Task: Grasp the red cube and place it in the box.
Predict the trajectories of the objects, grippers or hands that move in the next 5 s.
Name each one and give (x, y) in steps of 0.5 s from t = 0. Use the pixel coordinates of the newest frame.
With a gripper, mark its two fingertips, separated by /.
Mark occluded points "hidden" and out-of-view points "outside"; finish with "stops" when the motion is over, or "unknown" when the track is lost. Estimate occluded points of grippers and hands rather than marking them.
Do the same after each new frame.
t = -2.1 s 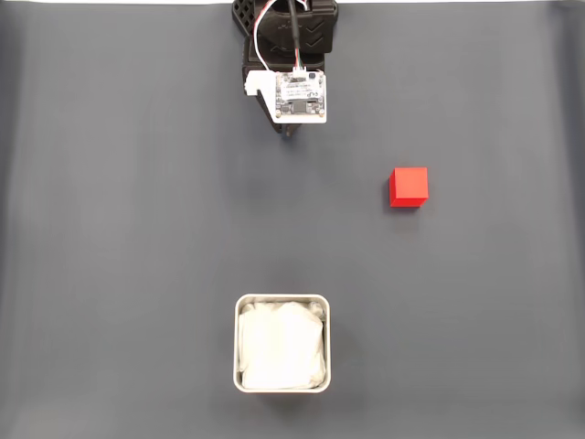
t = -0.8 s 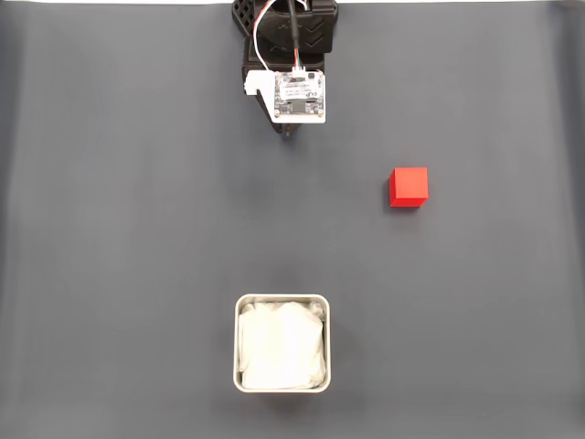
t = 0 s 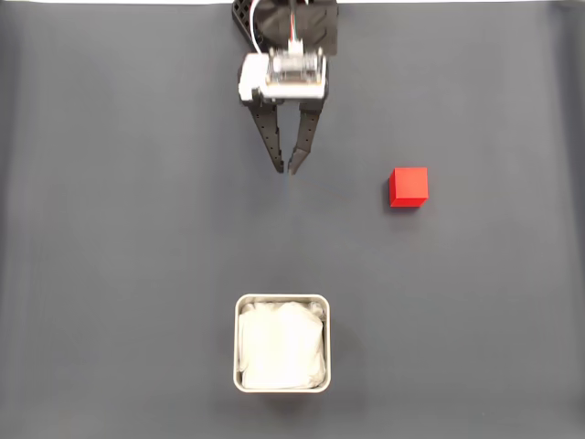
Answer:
black robot gripper: (281, 172)/(292, 174) (282, 164)/(295, 164) (302, 158)/(314, 157) (321, 152)/(332, 151) (346, 148)/(371, 143) (369, 147)/(408, 136) (377, 155)/(431, 138) (380, 168)/(443, 146) (382, 174)/(446, 152) (383, 181)/(447, 159) (386, 189)/(449, 165)

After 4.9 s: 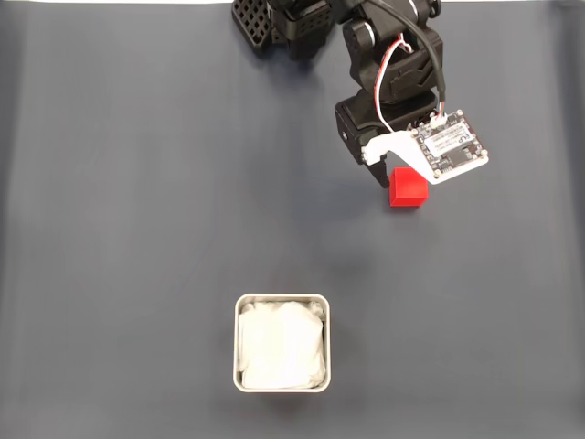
red cube: (409, 187) (409, 187) (409, 187) (415, 188) (419, 188) (423, 187) (423, 188) (425, 187) (417, 194) (402, 219) (378, 256)
black robot gripper: (386, 187)/(449, 164) (386, 195)/(448, 172) (391, 195)/(452, 173) (401, 195)/(461, 170) (408, 196)/(461, 170) (411, 193)/(455, 172) (411, 193)/(448, 175) (411, 192)/(447, 176) (399, 199)/(441, 186) (380, 219)/(428, 211) (354, 252)/(407, 249)

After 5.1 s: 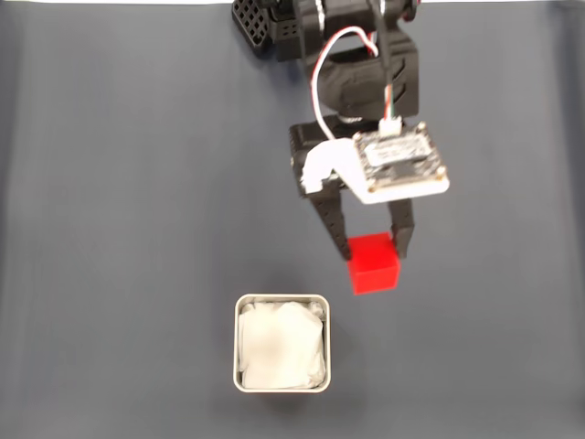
red cube: (373, 263) (326, 298) (314, 326) (293, 334) (285, 338) (281, 341) (281, 340) (280, 337) stops
black robot gripper: (348, 259)/(402, 257) (302, 293)/(355, 297) (288, 320)/(341, 327) (268, 328)/(321, 337) (260, 331)/(313, 341) (257, 334)/(309, 344) (257, 333)/(308, 342) (256, 332)/(338, 330) (254, 331)/(386, 313) (253, 332)/(370, 319) (252, 335)/(319, 337)

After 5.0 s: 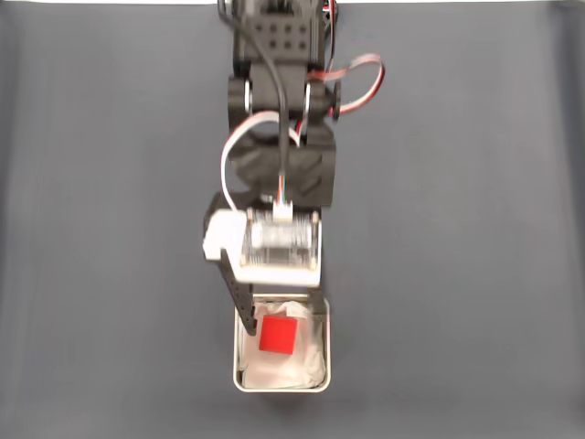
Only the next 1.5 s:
black robot gripper: (252, 335)/(319, 337) (271, 232)/(284, 236) (280, 152)/(289, 155) (282, 133)/(291, 136)

